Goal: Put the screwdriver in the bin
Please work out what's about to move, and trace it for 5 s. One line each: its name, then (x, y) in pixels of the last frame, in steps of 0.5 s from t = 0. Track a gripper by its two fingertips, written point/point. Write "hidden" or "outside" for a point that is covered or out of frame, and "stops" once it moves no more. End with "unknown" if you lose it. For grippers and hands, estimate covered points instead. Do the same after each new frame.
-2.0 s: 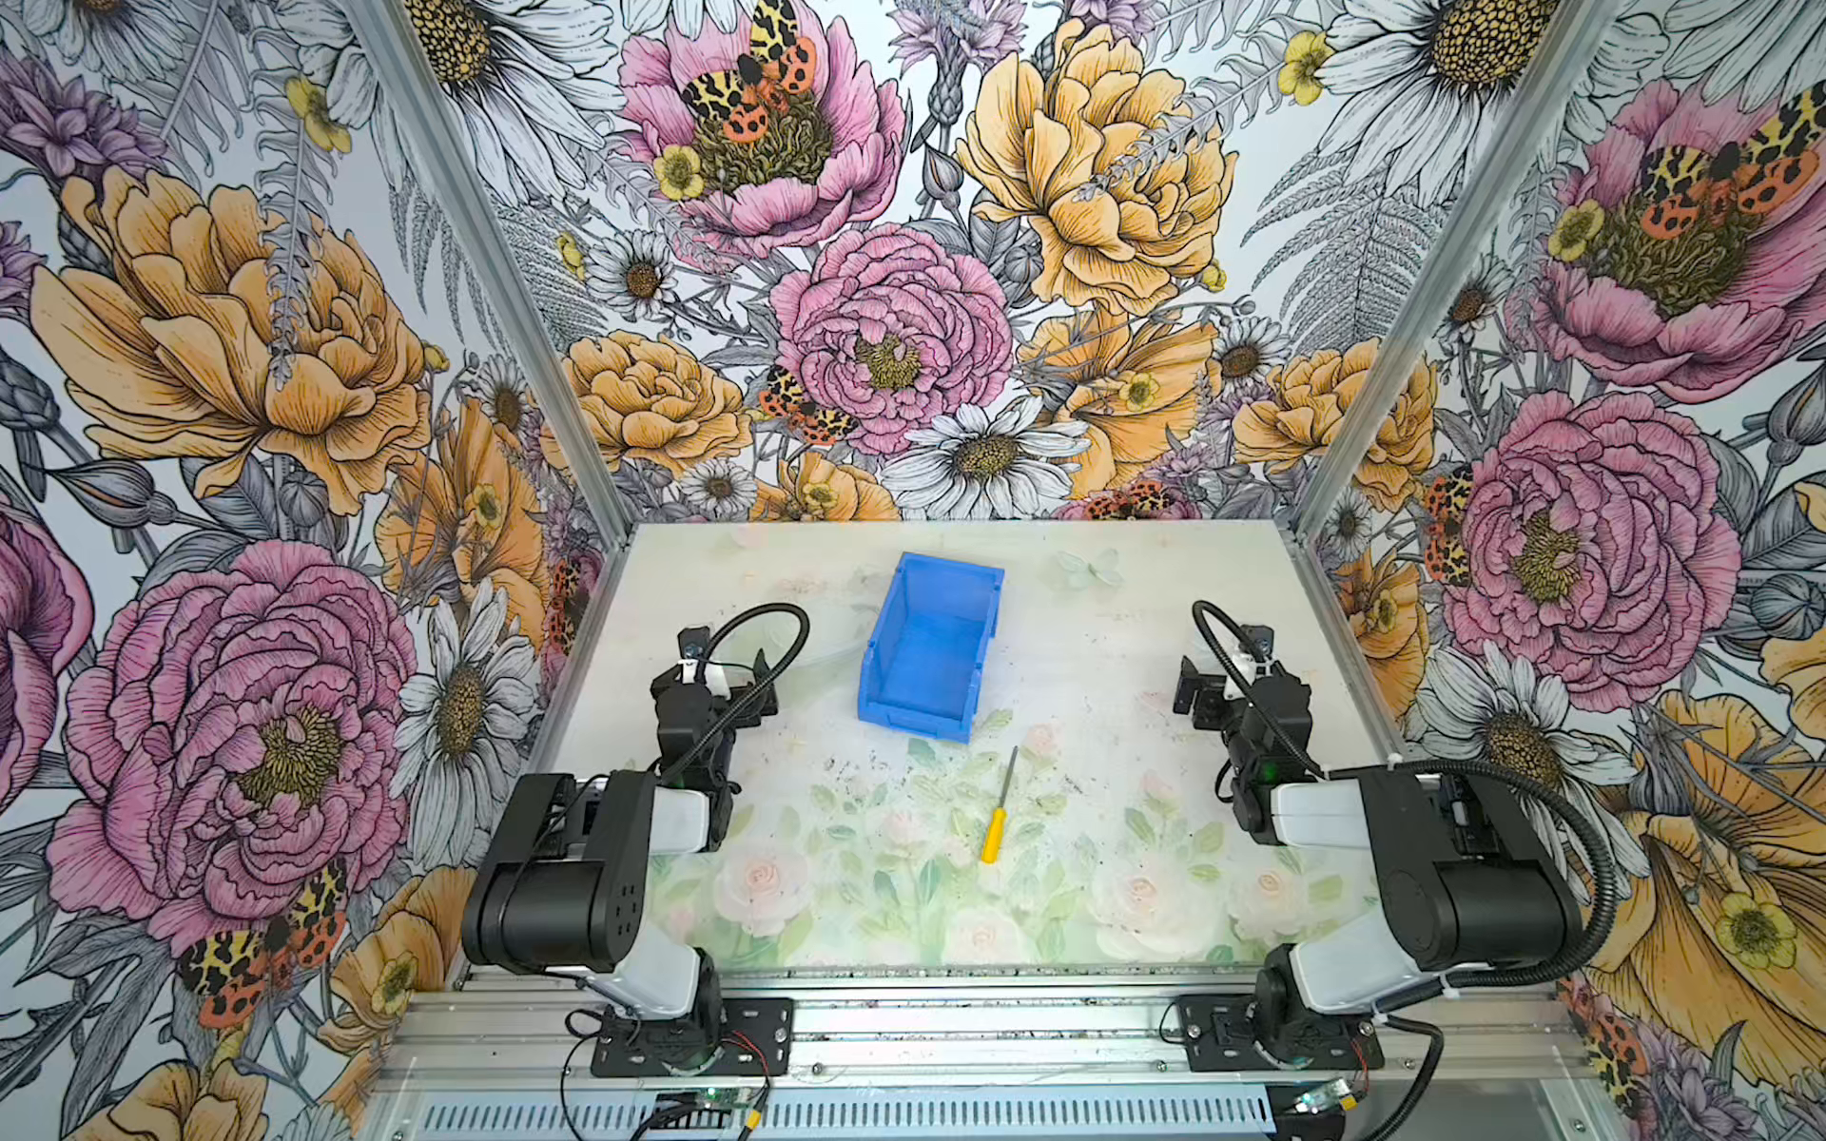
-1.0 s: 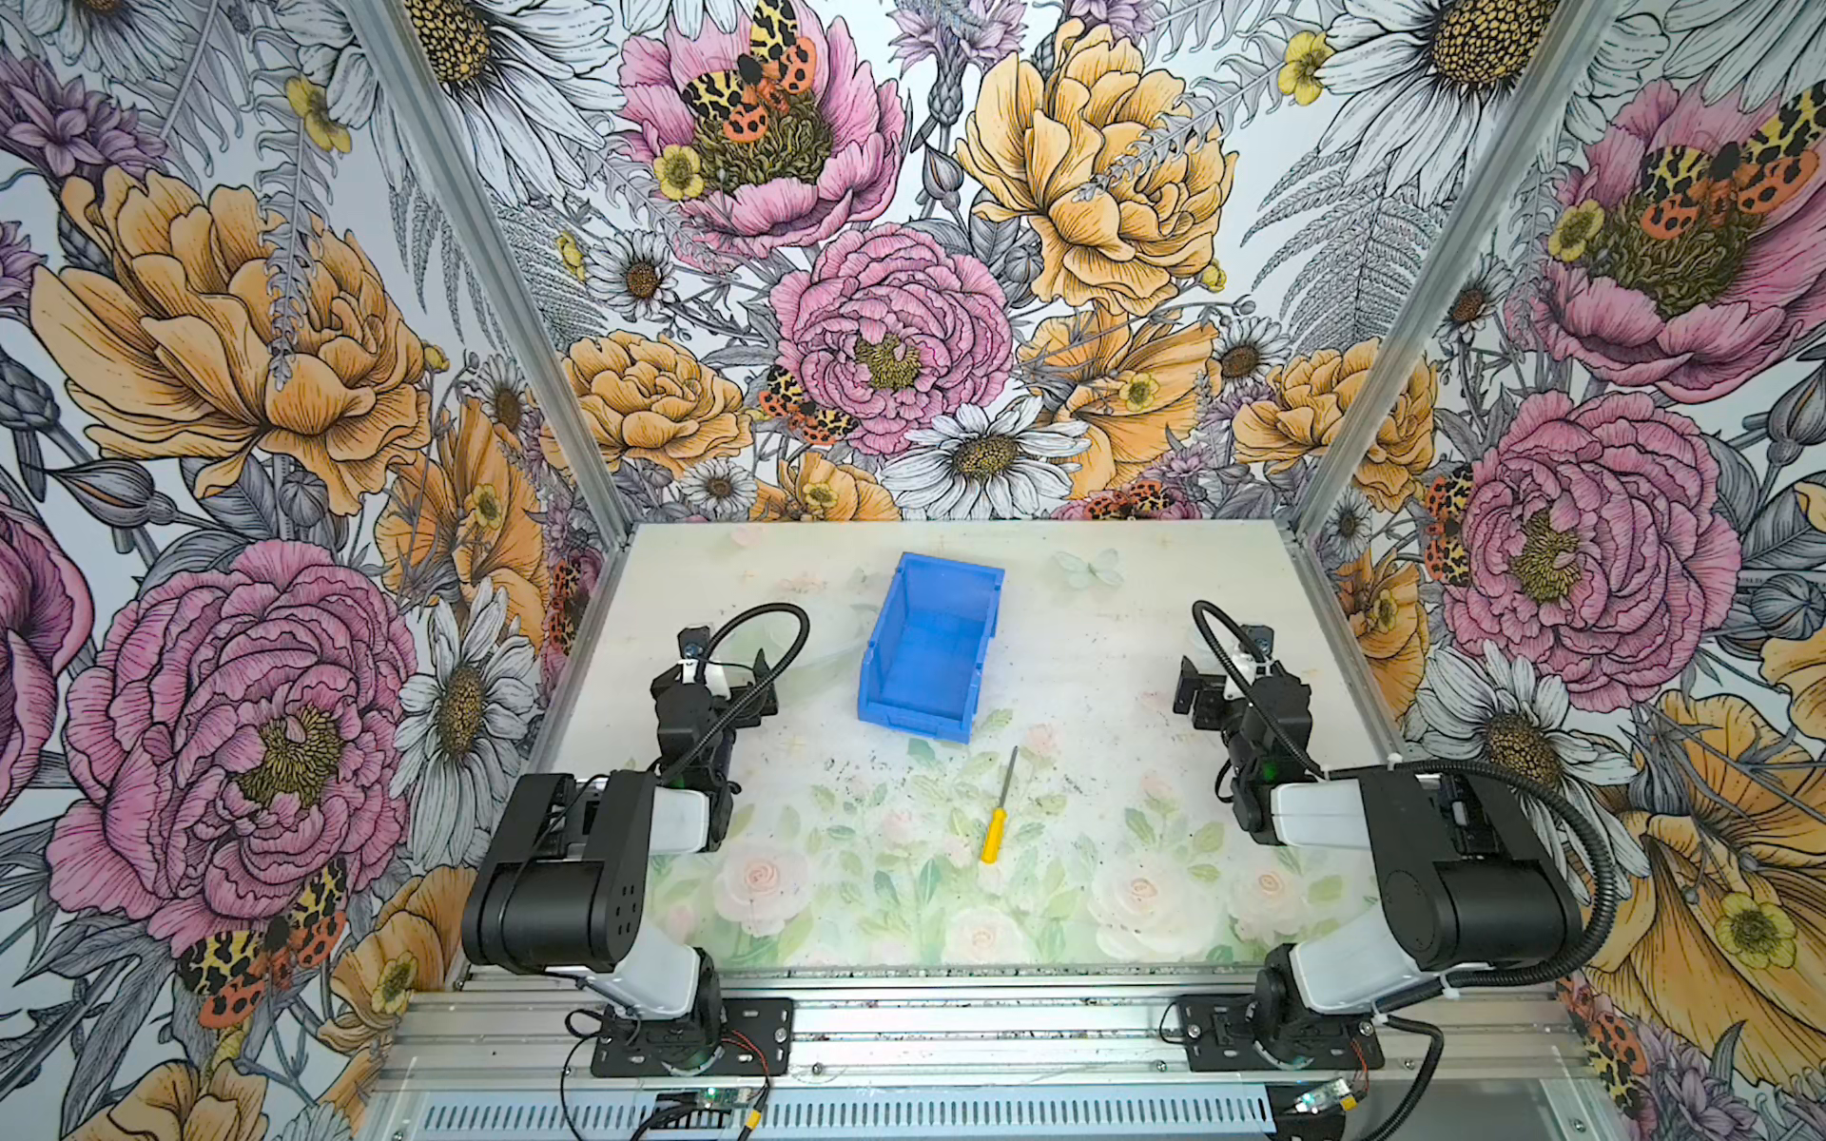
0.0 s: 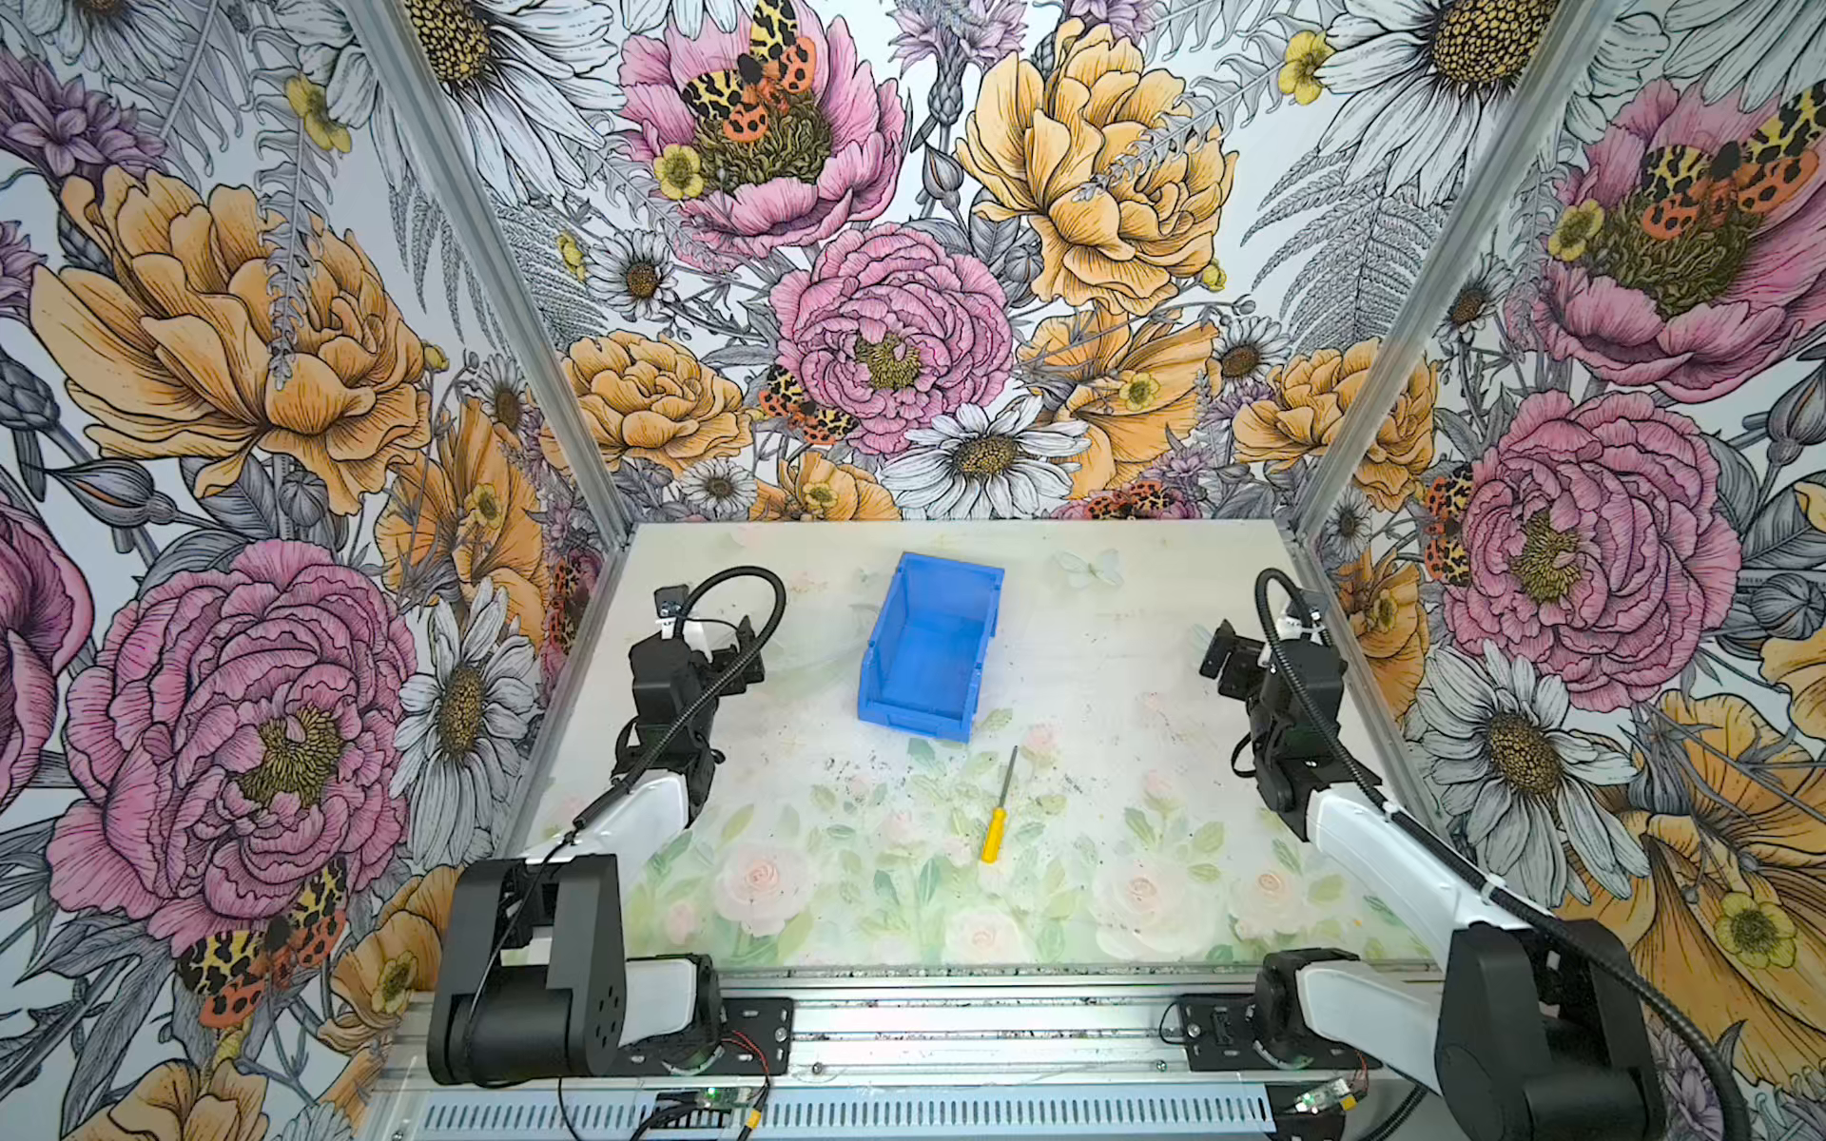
yellow-handled screwdriver: (999, 810) (999, 810) (999, 810) (999, 810) (999, 810) (1000, 810) (1019, 810) (1024, 810) hidden hidden (962, 636)
left gripper: (696, 625)/(748, 619) (718, 638)/(759, 636) (741, 653)/(775, 652) (773, 659)/(810, 667) (802, 689)/(841, 701) (810, 710)/(847, 722) (804, 713)/(839, 725) (801, 712)/(835, 723) (793, 689)/(824, 699) (790, 668)/(822, 673) (785, 662)/(816, 667)
right gripper: (1201, 667)/(1224, 622) (1176, 685)/(1203, 638) (1084, 738)/(1106, 688) (1006, 782)/(1018, 728) (983, 818)/(995, 766) (979, 845)/(1000, 808) (991, 847)/(1022, 825) (1001, 844)/(1026, 827) (989, 792)/(1003, 775) (970, 702)/(984, 685) (939, 670)/(956, 659)

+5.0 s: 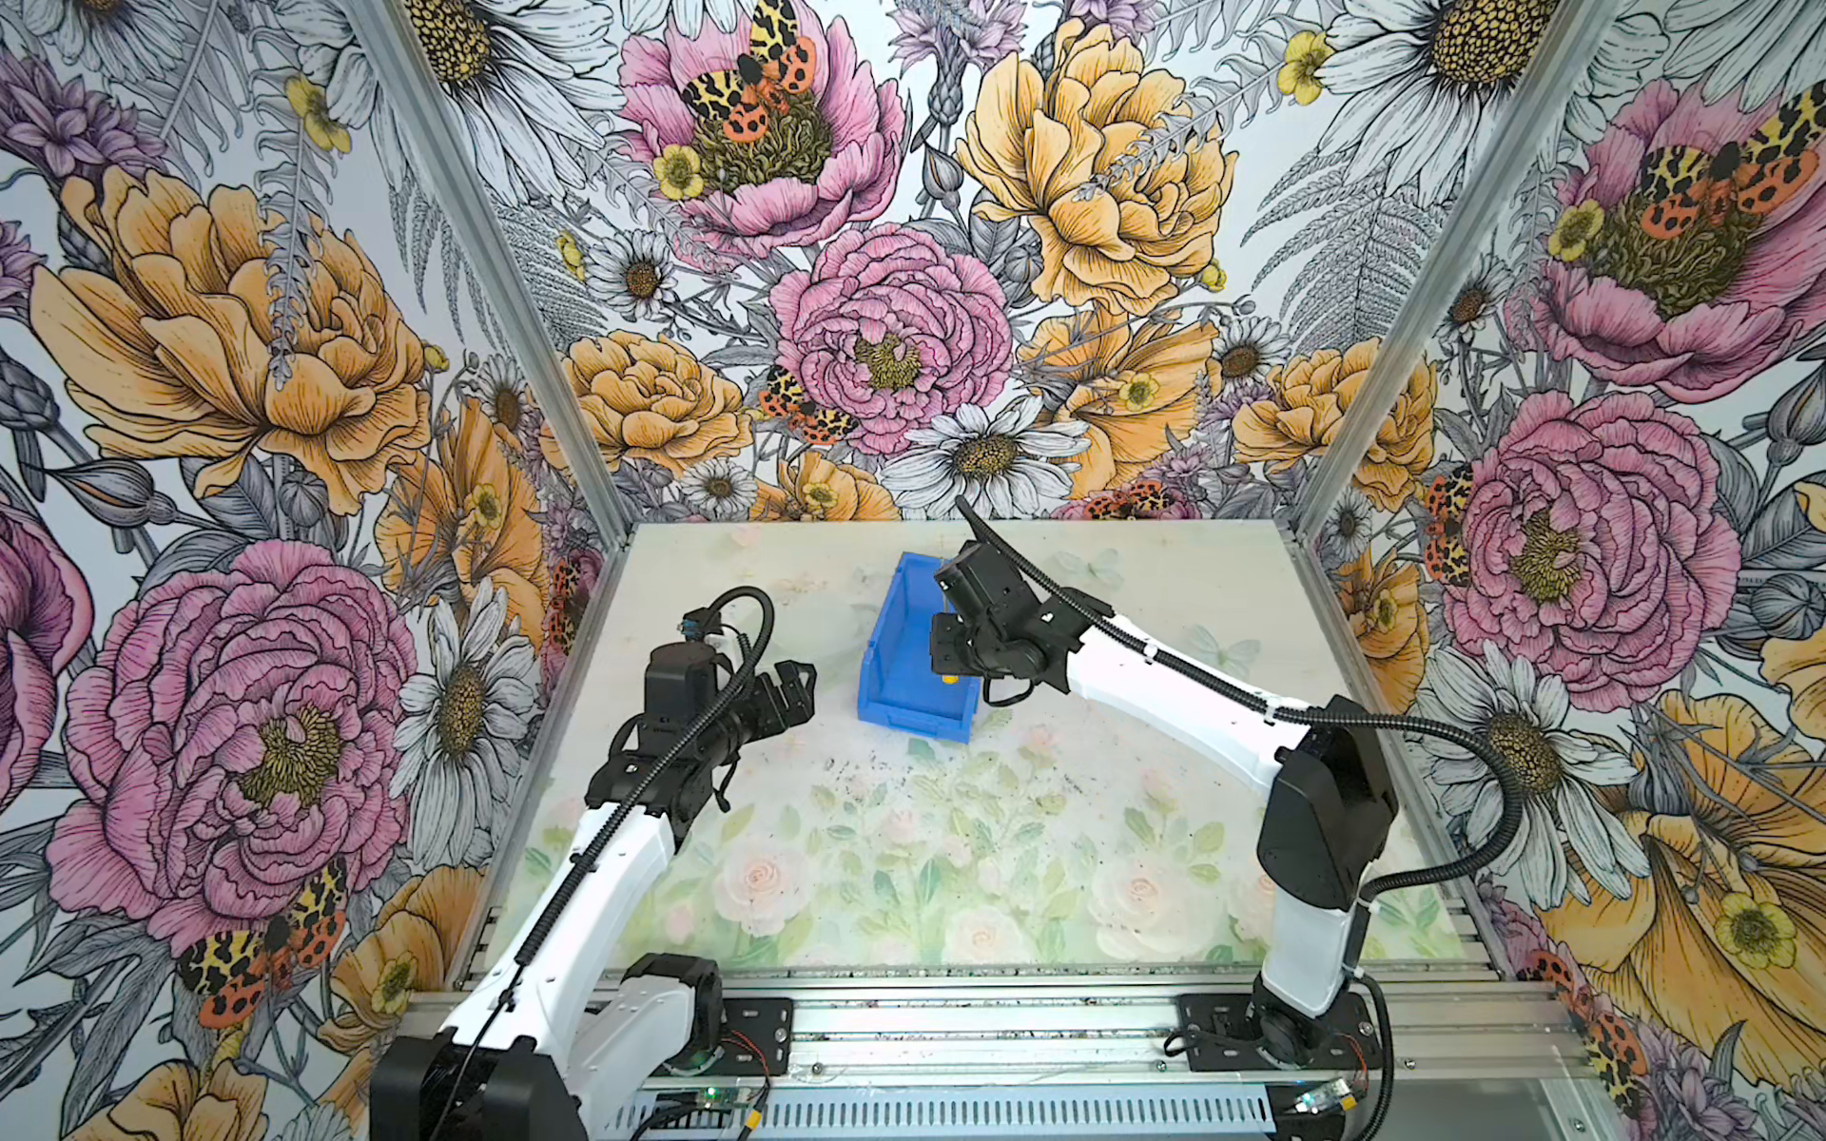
yellow-handled screwdriver: (962, 636) (939, 630) (933, 639) (933, 639) (910, 665) stops
left gripper: (785, 662)/(816, 667) (782, 662)/(813, 665) (779, 662)/(810, 665) (776, 662)/(807, 665) (776, 662)/(807, 665) (774, 662)/(805, 665) (773, 664)/(805, 665) (752, 663)/(782, 663) (717, 669)/(751, 667) (703, 694)/(747, 691) (702, 699)/(753, 693)
right gripper: (939, 670)/(956, 659) (919, 662)/(936, 653) (913, 667)/(933, 659) (913, 667)/(933, 659) (907, 670)/(922, 628) (914, 643)/(917, 591) (931, 650)/(931, 596) (1007, 670)/(1009, 614) (1108, 697)/(1114, 642) (1177, 713)/(1186, 663) (1195, 716)/(1207, 670)

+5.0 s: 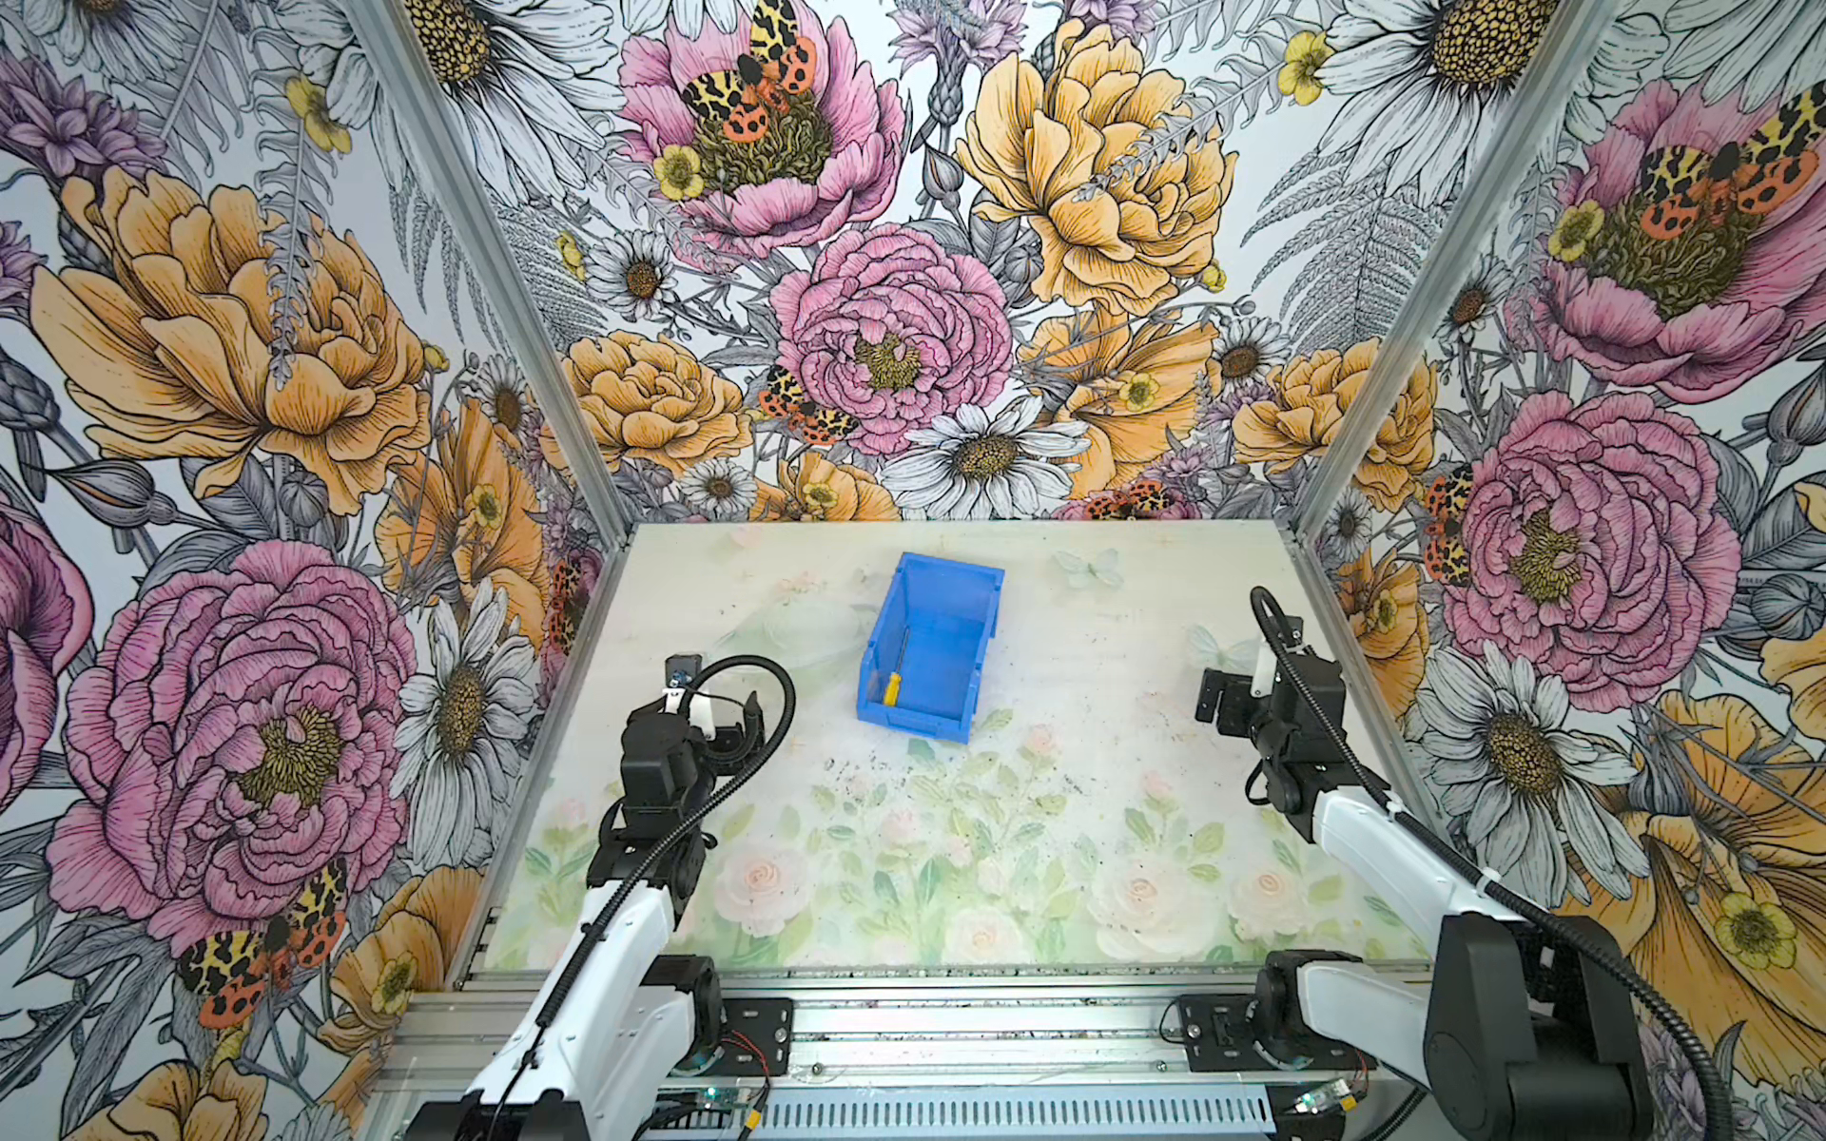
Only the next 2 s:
left gripper: (702, 699)/(753, 693) (716, 682)/(767, 679) (727, 653)/(779, 653) (713, 653)/(767, 650) (710, 650)/(765, 648)
right gripper: (1195, 716)/(1207, 670) (1178, 713)/(1184, 667) (1173, 693)/(1181, 650) (1176, 654)/(1219, 659) (1176, 662)/(1227, 656)

